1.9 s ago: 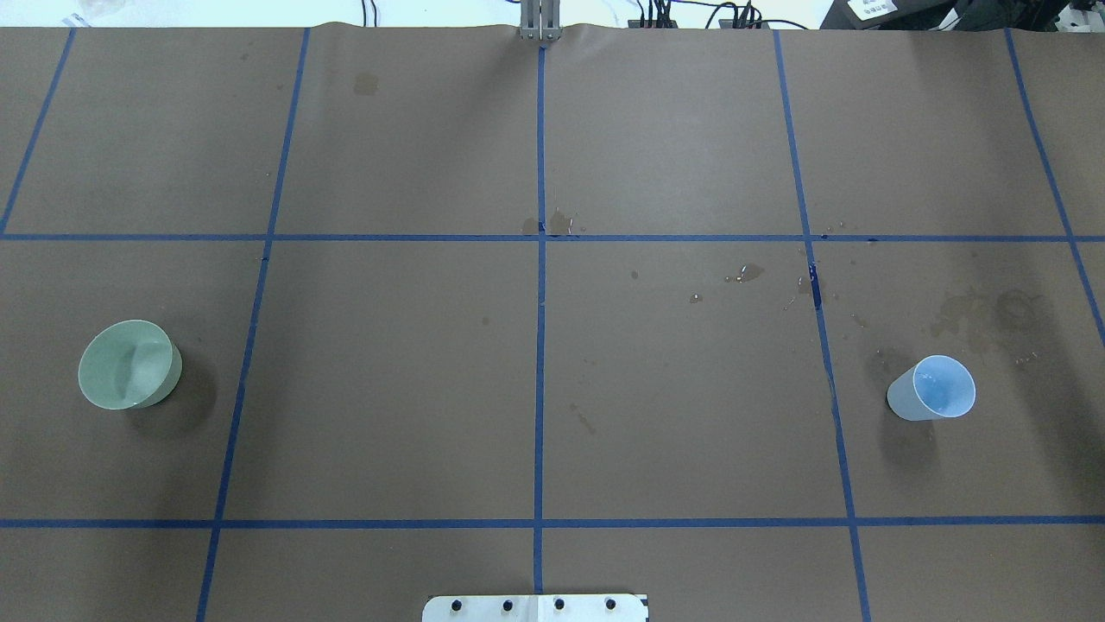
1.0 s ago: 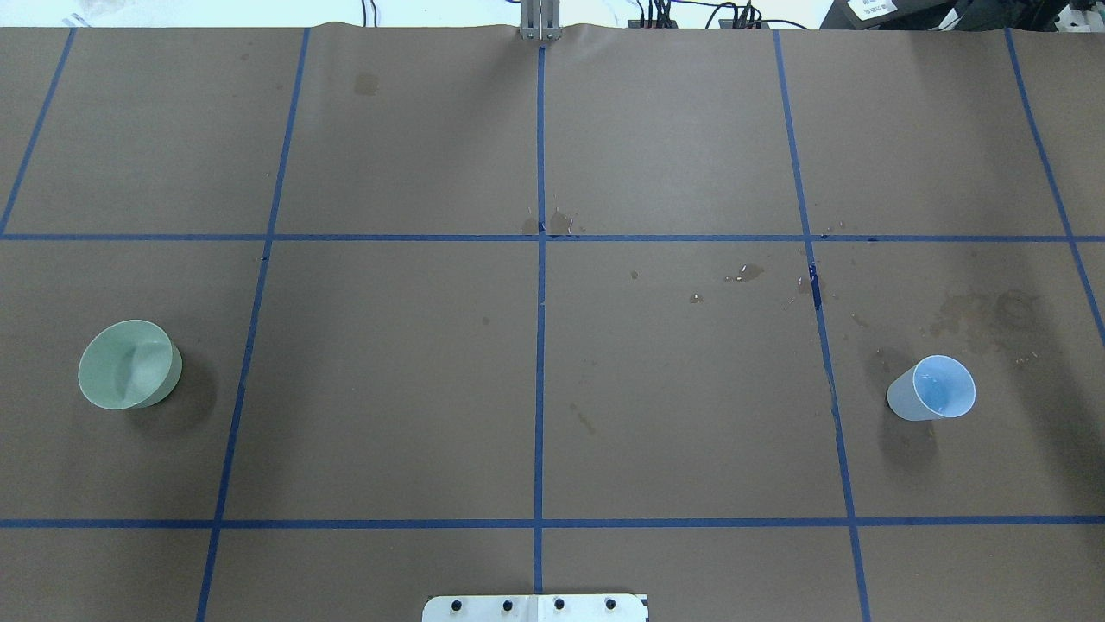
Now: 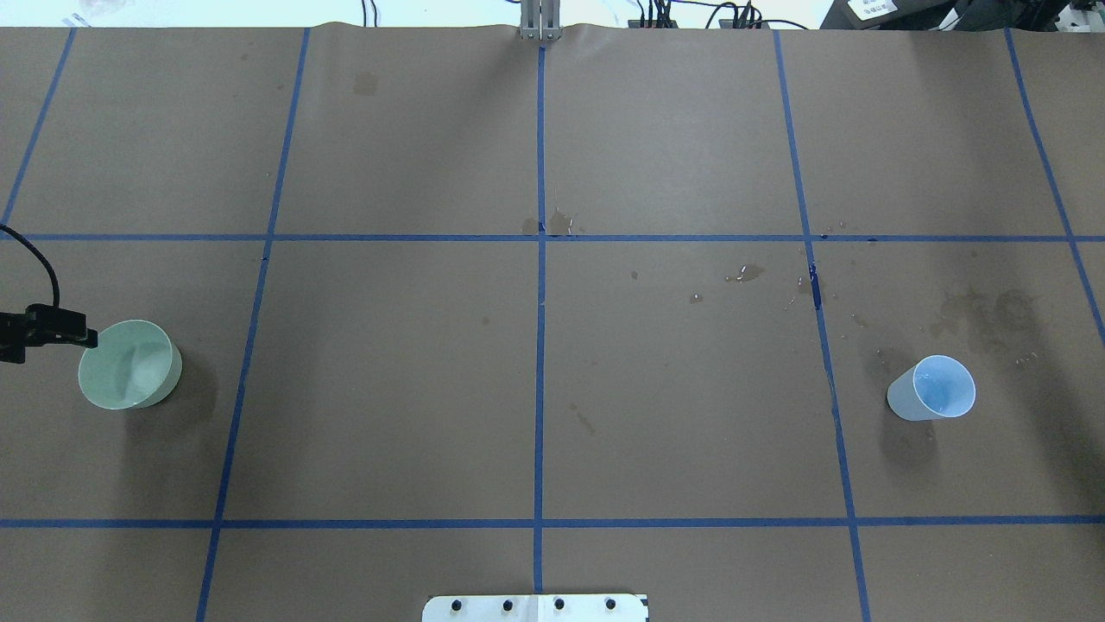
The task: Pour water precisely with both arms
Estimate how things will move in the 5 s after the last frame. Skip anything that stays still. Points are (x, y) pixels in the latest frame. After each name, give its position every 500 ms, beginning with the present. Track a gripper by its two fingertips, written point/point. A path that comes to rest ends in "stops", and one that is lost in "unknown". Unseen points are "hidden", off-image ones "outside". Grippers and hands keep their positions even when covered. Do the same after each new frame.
pale green bowl: (130, 365) (130, 365) (131, 365) (132, 365) (137, 367) (150, 353) (271, 285) (447, 262) (534, 277) (542, 283) (542, 283)
robot's left gripper: (21, 353)/(89, 339) (47, 368)/(114, 357) (61, 370)/(122, 361) (75, 372)/(113, 366) (94, 372)/(96, 372) (105, 362)/(107, 362) (228, 282)/(229, 282) (409, 274)/(411, 273) (495, 288)/(497, 288) (498, 290)/(505, 288) (467, 277)/(525, 254)

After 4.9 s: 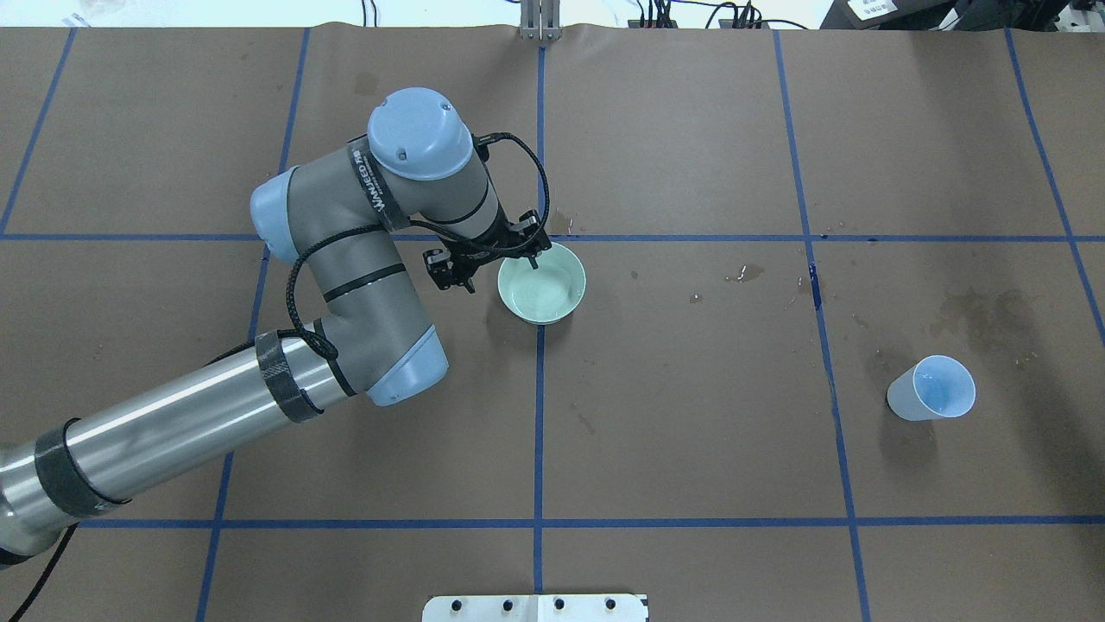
robot's left gripper: (472, 283)/(526, 263) (403, 255)/(470, 232) (359, 259)/(428, 238) (338, 264)/(407, 244) (332, 267)/(400, 247) stops
robot's right gripper: outside outside (977, 314)/(1069, 332) (893, 385)/(980, 405) (880, 428)/(965, 448) (880, 426)/(959, 446) (890, 421)/(965, 441) (903, 411)/(977, 431) (906, 401)/(980, 421) (901, 393)/(974, 412) (903, 380)/(975, 400)

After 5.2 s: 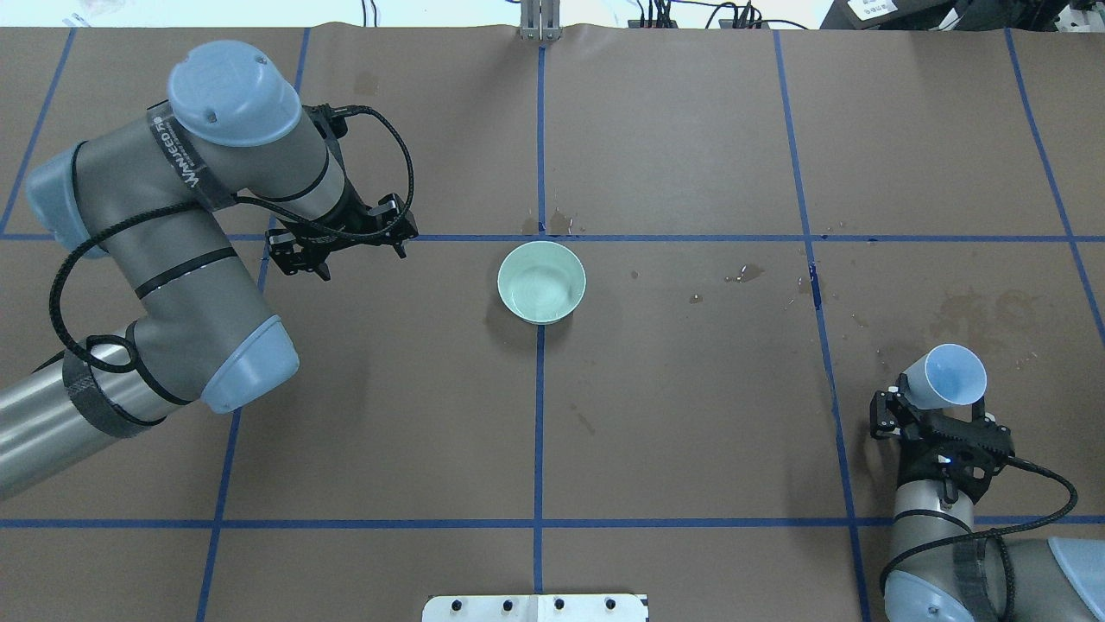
light blue cup: (944, 377) (940, 375) (939, 373) (939, 373) (926, 342) (913, 311) (900, 279) (824, 279) (747, 280) (669, 282) (621, 288)
robot's left gripper: (329, 271)/(398, 251) (328, 271)/(397, 252) (324, 274)/(393, 254) (323, 274)/(393, 254) (323, 274)/(393, 254) (322, 274)/(391, 254) (322, 274)/(391, 253) (321, 274)/(391, 253) (309, 259)/(381, 242) (261, 233)/(334, 222) (230, 226)/(304, 217)
robot's right gripper: (903, 376)/(975, 396) (891, 369)/(961, 389) (891, 362)/(961, 382) (895, 355)/(964, 376) (903, 346)/(956, 362) (882, 318)/(936, 329) (856, 279)/(910, 281) (804, 277)/(854, 267) (712, 293)/(755, 269) (640, 304)/(679, 274) (594, 310)/(633, 279)

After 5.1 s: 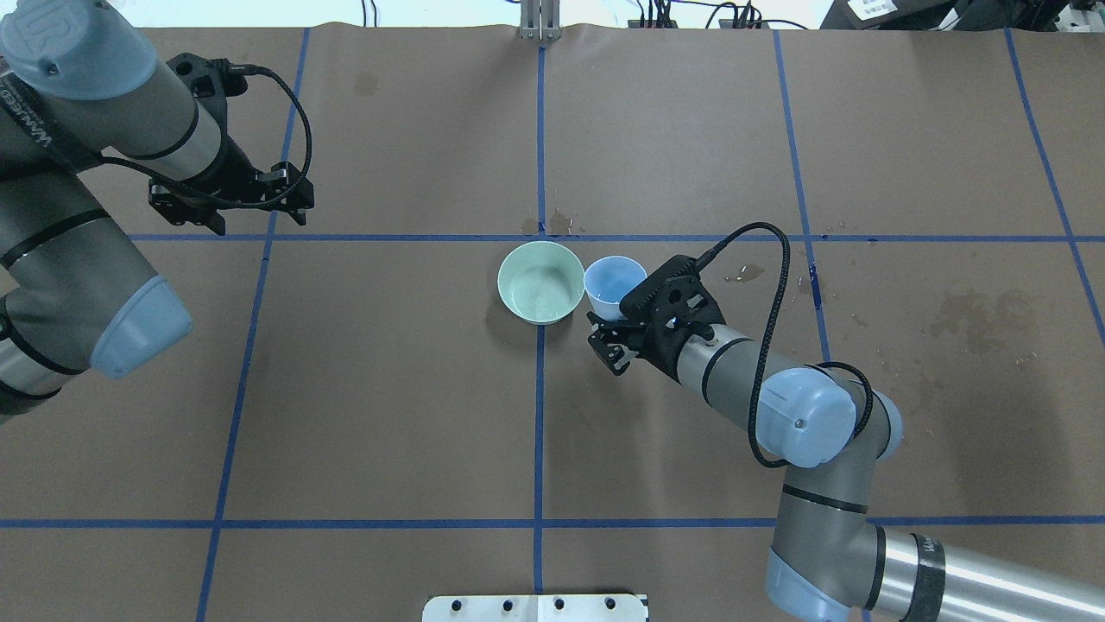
light blue cup: (615, 289) (598, 304) (592, 315) (591, 319) (591, 320) (580, 313) (573, 305) (570, 304) (569, 305) (566, 303) (585, 278)
robot's left gripper: (226, 226)/(300, 218) (216, 229)/(290, 222) (212, 232)/(286, 225) (211, 234)/(285, 227) (206, 238)/(279, 231) stops
robot's right gripper: (591, 313)/(629, 282) (579, 332)/(616, 299) (573, 344)/(610, 310) (578, 347)/(615, 313) (582, 344)/(617, 309) (566, 332)/(601, 298) (558, 327)/(593, 292) (559, 327)/(594, 290) (559, 330)/(594, 294) (557, 330)/(592, 293) (551, 323)/(587, 288)

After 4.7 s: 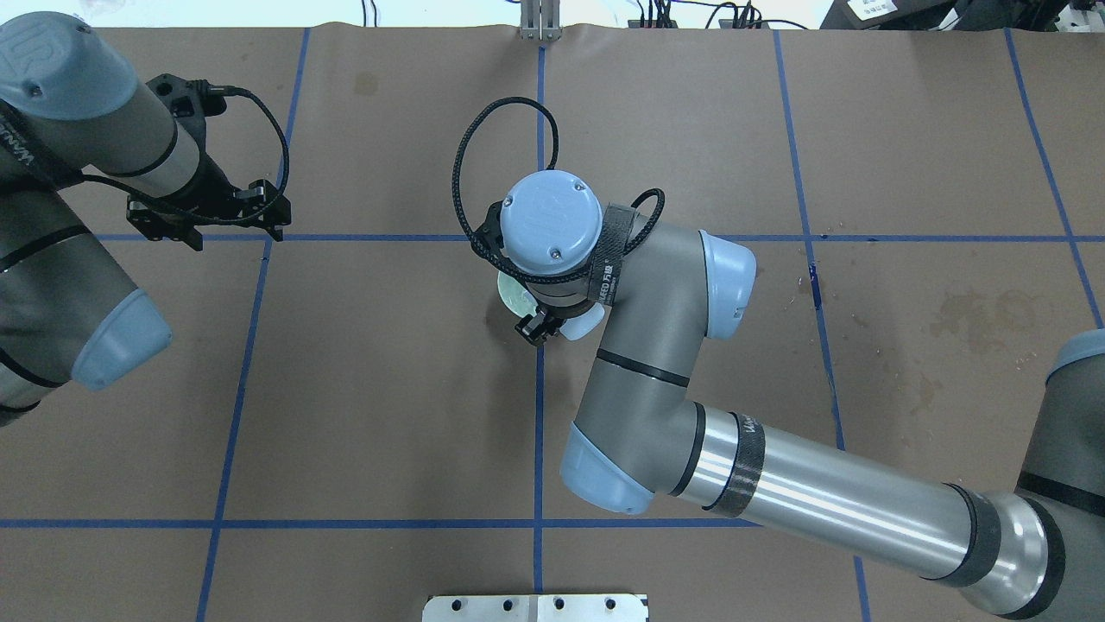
light blue cup: (565, 302) (595, 266) (626, 230) (757, 208) (926, 222) (991, 244) (975, 260) (958, 271) (958, 276) (963, 280) (961, 288)
robot's right gripper: (552, 328)/(587, 291) (554, 317)/(591, 284) (569, 264)/(612, 239) (713, 222)/(764, 209) (896, 229)/(952, 225) (966, 243)/(1021, 245) (926, 257)/(977, 260) (914, 265)/(965, 269) (918, 273)/(968, 276) (920, 276)/(970, 279) (919, 280)/(976, 283)

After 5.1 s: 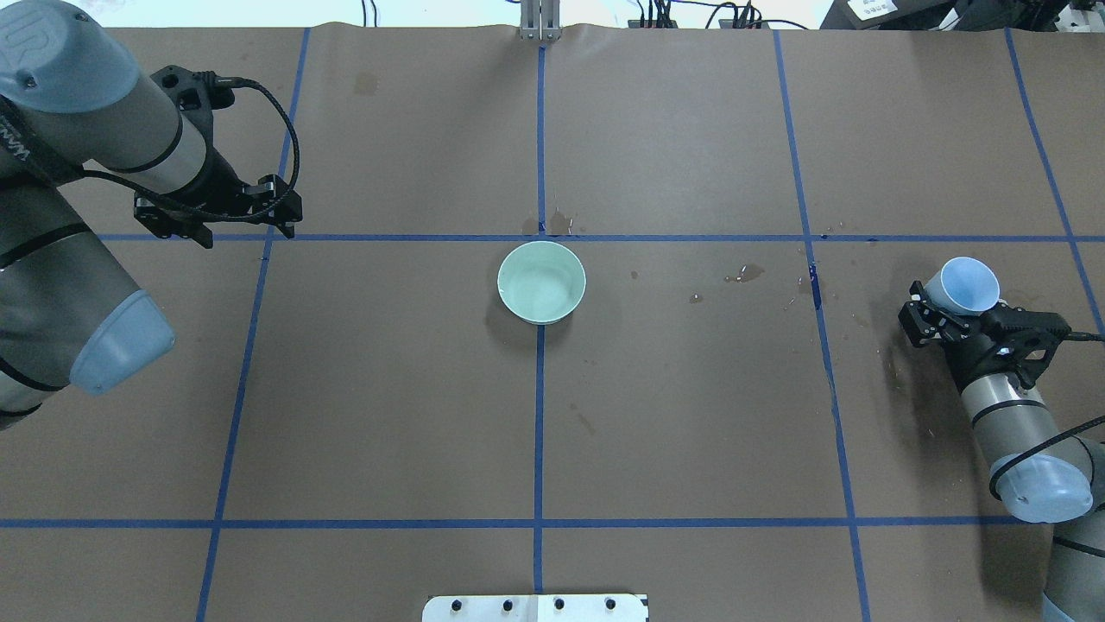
robot's left gripper: (212, 239)/(287, 231) (212, 240)/(287, 231) (212, 240)/(287, 231) (212, 239)/(287, 231) (210, 240)/(287, 231) (250, 233)/(325, 223) (320, 239)/(391, 222) (399, 247)/(460, 224) (462, 278)/(521, 258) (480, 290)/(536, 272) (490, 293)/(529, 282)
robot's right gripper: (917, 281)/(977, 284) (919, 281)/(984, 283) (936, 288)/(1002, 288) (949, 293)/(1016, 292) (978, 296)/(1049, 292) (1005, 271)/(1077, 260) (1069, 204)/outside outside outside outside outside

